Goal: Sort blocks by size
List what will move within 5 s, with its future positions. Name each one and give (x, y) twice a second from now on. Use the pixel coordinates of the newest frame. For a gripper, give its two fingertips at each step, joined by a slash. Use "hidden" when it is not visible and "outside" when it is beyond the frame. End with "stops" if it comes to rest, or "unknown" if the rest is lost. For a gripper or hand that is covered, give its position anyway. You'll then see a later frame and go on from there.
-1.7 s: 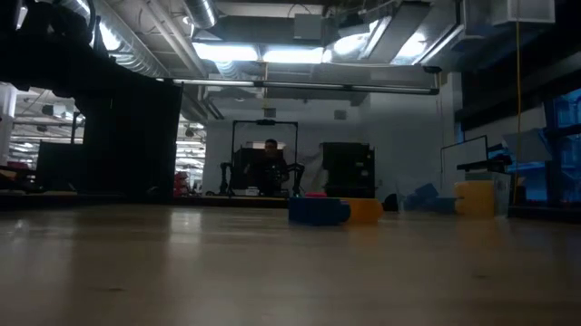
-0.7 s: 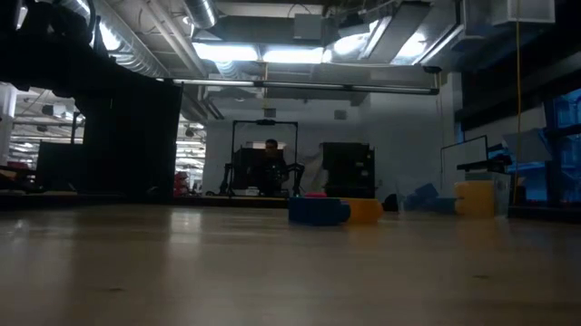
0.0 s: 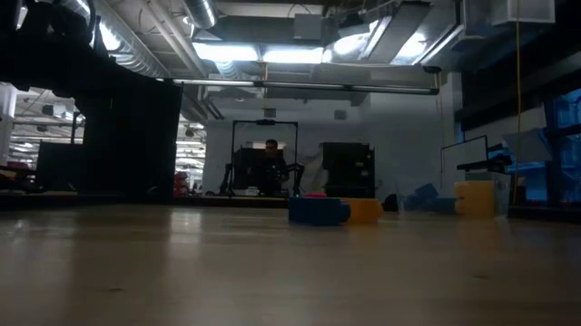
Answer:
long yellow block: hidden hidden hidden hidden hidden hidden (555, 227) (494, 216) (466, 211) (455, 210) (453, 210)
robot's right gripper: outside outside outside outside outside outside outside/(553, 219) (497, 208)/(479, 206) (477, 193)/(466, 189) (465, 186)/(459, 182) (458, 192)/(452, 189)

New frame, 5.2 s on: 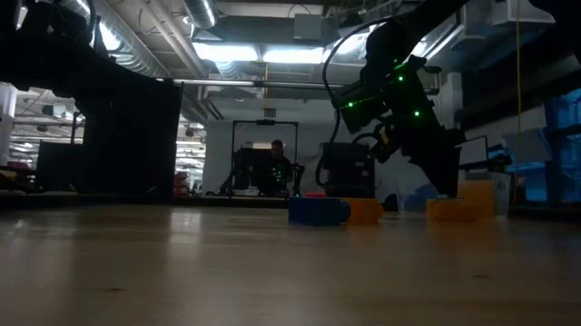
long yellow block: (453, 210) (448, 210) (445, 210) (445, 210) (445, 210) (441, 210) (441, 211) (435, 210) (411, 209) stops
robot's right gripper: (454, 196)/(445, 191) (435, 201)/(427, 197) (463, 192)/(449, 189) (460, 186)/(425, 185) (440, 194)/(404, 193) (450, 209)/(413, 206) (435, 216)/(404, 210) (427, 213)/(412, 210) (422, 212)/(416, 210) (408, 205)/(399, 196) (380, 189)/(386, 180)

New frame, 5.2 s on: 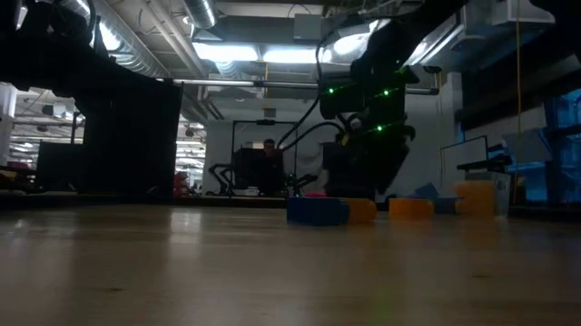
long yellow block: (411, 209) (416, 210) (420, 209) (421, 203) (421, 198) (421, 192) (417, 164) (420, 157) (423, 163) (417, 168) (420, 176)
robot's right gripper: (382, 192)/(388, 183) (404, 205)/(410, 196) (423, 205)/(427, 194) (422, 200)/(426, 189) (436, 209)/(438, 199) (434, 185)/(434, 184) (421, 146)/(421, 145) (436, 149)/(436, 147) (440, 158)/(441, 149) (425, 165)/(429, 157) (427, 173)/(432, 163)

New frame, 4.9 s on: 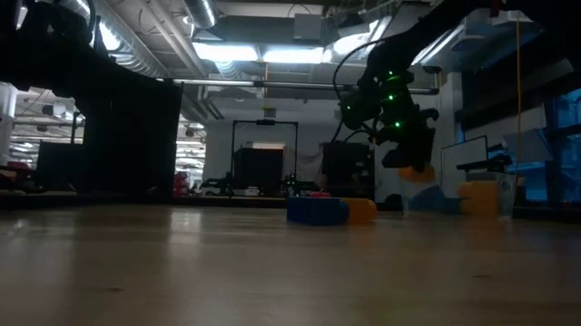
long yellow block: (417, 172) (431, 189) stops
red block: (320, 201) (320, 201) (320, 201) (320, 201) (320, 201) (320, 201) (320, 201) (323, 201) (333, 201) (348, 202) (352, 202)
robot's right gripper: (423, 170)/(428, 161) (440, 175)/(444, 166) (447, 153)/(449, 144) (385, 147)/(391, 145) (309, 138)/(308, 134) (302, 169)/(310, 167) (310, 183)/(322, 183) (318, 197)/(331, 196) (326, 208)/(339, 207) (337, 201)/(350, 198) (351, 179)/(351, 173)

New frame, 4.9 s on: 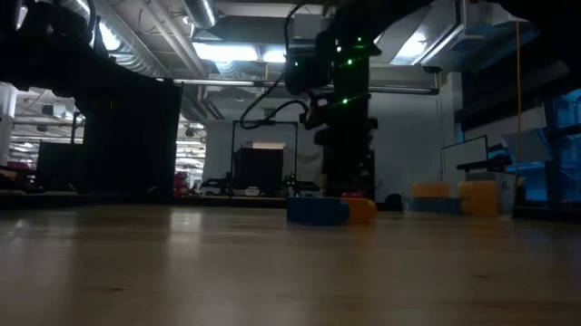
red block: (352, 202) (352, 202) (352, 202) (351, 202) (350, 202) (360, 200) (382, 196) (397, 196) (393, 208) (399, 207) (417, 198)
robot's right gripper: (347, 179)/(353, 174) (359, 179)/(346, 175) (360, 189)/(344, 185) (361, 207)/(345, 202) (361, 212)/(347, 206) (379, 213)/(371, 209) (388, 189)/(380, 187) (396, 186)/(391, 186) (405, 204)/(393, 202) (393, 221)/(378, 213) (417, 210)/(409, 209)

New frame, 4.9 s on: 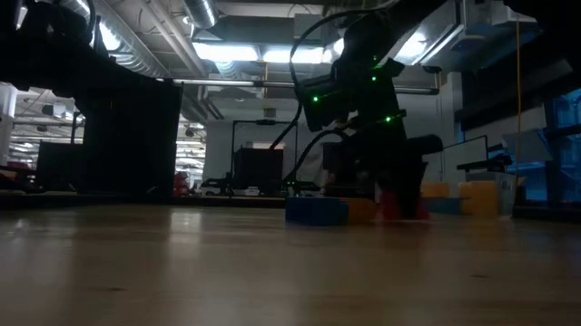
red block: (404, 206) (471, 163) hidden hidden hidden hidden hidden hidden hidden hidden hidden
robot's right gripper: (409, 217)/(401, 215) (472, 171)/(459, 174) outside outside outside outside outside outside/(560, 22) (323, 91)/(347, 100) (319, 160)/(344, 163) (319, 171)/(345, 173)

